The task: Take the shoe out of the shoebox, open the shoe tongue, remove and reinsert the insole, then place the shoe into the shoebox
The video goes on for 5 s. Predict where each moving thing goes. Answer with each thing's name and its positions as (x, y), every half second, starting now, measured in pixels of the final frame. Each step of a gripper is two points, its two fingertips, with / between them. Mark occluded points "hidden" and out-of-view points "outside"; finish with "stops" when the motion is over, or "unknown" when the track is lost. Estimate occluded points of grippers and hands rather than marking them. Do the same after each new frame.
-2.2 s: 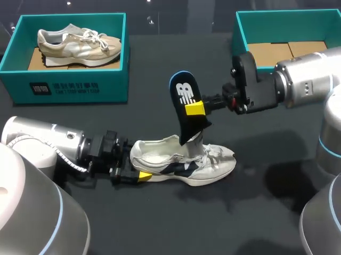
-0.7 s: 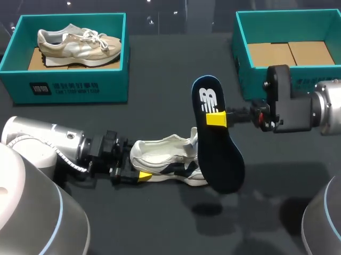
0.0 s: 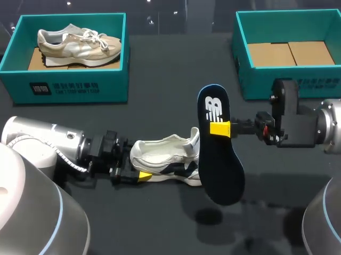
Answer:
robot's left gripper: (154, 153)/(151, 176) (150, 152)/(146, 175) (146, 150)/(142, 174) (146, 147)/(144, 172) (145, 146)/(144, 172) (148, 137)/(148, 162) (150, 140)/(149, 166) (155, 135)/(153, 161) (169, 125)/(167, 150) (179, 132)/(178, 151) (178, 142)/(177, 150)

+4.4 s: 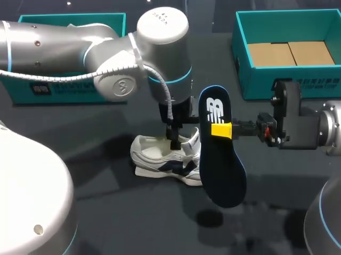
white sneaker: (183, 160) (185, 158) (187, 157) (184, 154) (179, 151) (175, 149) (176, 149) (177, 150) (180, 154) (183, 158) (186, 160)
robot's left gripper: (179, 129)/(177, 151) (179, 140)/(178, 152) (179, 146)/(179, 147) (178, 141)/(178, 141) (175, 137)/(175, 138) (178, 135)/(178, 136) (180, 128)/(179, 128) (182, 137)/(182, 138) (186, 142)/(185, 142) (188, 146)/(187, 146) (193, 150)/(192, 150)

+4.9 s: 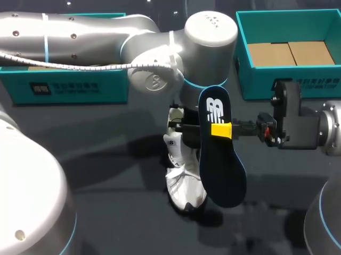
black and blue insole: (221, 149) (221, 149) (221, 149) (221, 149) (221, 149) (221, 149) (221, 149) (221, 149) (221, 149) (222, 148) (230, 130)
robot's left gripper: (192, 150)/(191, 150) (195, 151)/(195, 151) (206, 151)/(189, 150) (213, 137)/(184, 138) (204, 117)/(174, 122) (208, 108)/(179, 116) (203, 97)/(177, 109) (203, 85)/(181, 100) (208, 77)/(190, 94) (202, 63)/(190, 86) (193, 61)/(185, 85)
robot's right gripper: (210, 130)/(210, 129) (210, 130)/(210, 129) (210, 130)/(210, 129) (210, 130)/(210, 129) (210, 130)/(210, 129) (210, 130)/(210, 129) (210, 130)/(210, 129) (210, 130)/(210, 129) (210, 130)/(210, 129) (210, 130)/(210, 129) (225, 102)/(225, 102)

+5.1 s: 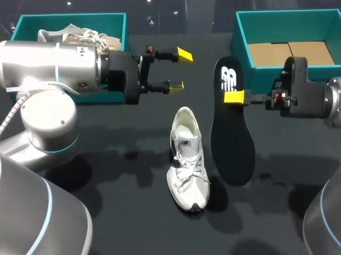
black and blue insole: (232, 125) (229, 115) (225, 105) (222, 100) (218, 95) (215, 93) (211, 91) (208, 89) (205, 86) (195, 90) (186, 88)
robot's left gripper: (191, 61)/(183, 85) (188, 60)/(181, 84) (188, 60)/(181, 85) (190, 60)/(184, 86) (192, 63)/(187, 88) (198, 68)/(195, 88) (202, 74)/(200, 87) (205, 78)/(204, 84) (205, 79)/(205, 81) (190, 84)/(190, 86) (179, 89)/(179, 91)
robot's right gripper: (224, 98)/(224, 98) (224, 83)/(224, 84) (221, 77)/(221, 78) (212, 68)/(212, 69) (208, 65)/(208, 67) (200, 64)/(200, 65) (198, 64)/(197, 66) (197, 64)/(197, 66) (199, 61)/(198, 67) (214, 60)/(211, 84) (224, 63)/(220, 87)

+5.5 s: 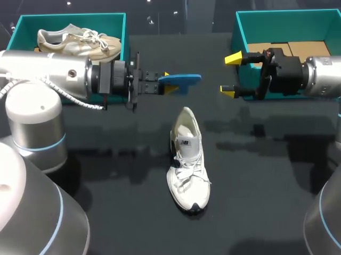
black and blue insole: (180, 82) (179, 76) (173, 71) (172, 74) (173, 81) (174, 88) (175, 90) stops
robot's left gripper: (179, 84)/(179, 86) (177, 83)/(177, 85) (171, 76)/(171, 77) (173, 75)/(173, 74) (173, 79)/(174, 78) (174, 84)/(174, 82) (175, 86)/(176, 85) stops
robot's right gripper: (224, 63)/(220, 87) (224, 63)/(220, 87) (224, 63)/(220, 87) (224, 63)/(220, 87) (224, 63)/(220, 87) (224, 63)/(220, 87) (222, 63)/(222, 87) (218, 50)/(229, 74) (203, 40)/(225, 60) (181, 34)/(212, 50) (163, 41)/(200, 49)

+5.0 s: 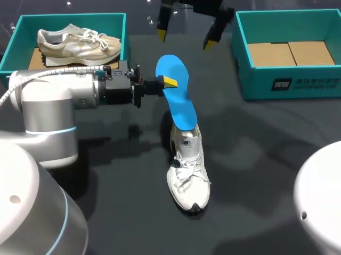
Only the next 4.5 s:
black and blue insole: (176, 91) (176, 91) (176, 91) (176, 91) (176, 91) (176, 91) (176, 91) (175, 88) (167, 72) (166, 51)
robot's left gripper: (176, 86)/(176, 85) (176, 86)/(176, 85) (176, 86)/(176, 85) (176, 86)/(176, 85) (176, 86)/(176, 85) (176, 86)/(176, 85) (176, 86)/(176, 85) (176, 85)/(177, 83) (168, 71)/(168, 70) (168, 57)/(168, 57)
robot's right gripper: (163, 41)/(200, 49) (155, 49)/(194, 51) (157, 46)/(196, 50) (176, 41)/(211, 52) (189, 45)/(220, 63) (199, 51)/(223, 73) (202, 58)/(216, 83) (204, 62)/(212, 89) (205, 67)/(210, 93) (205, 67)/(209, 94)

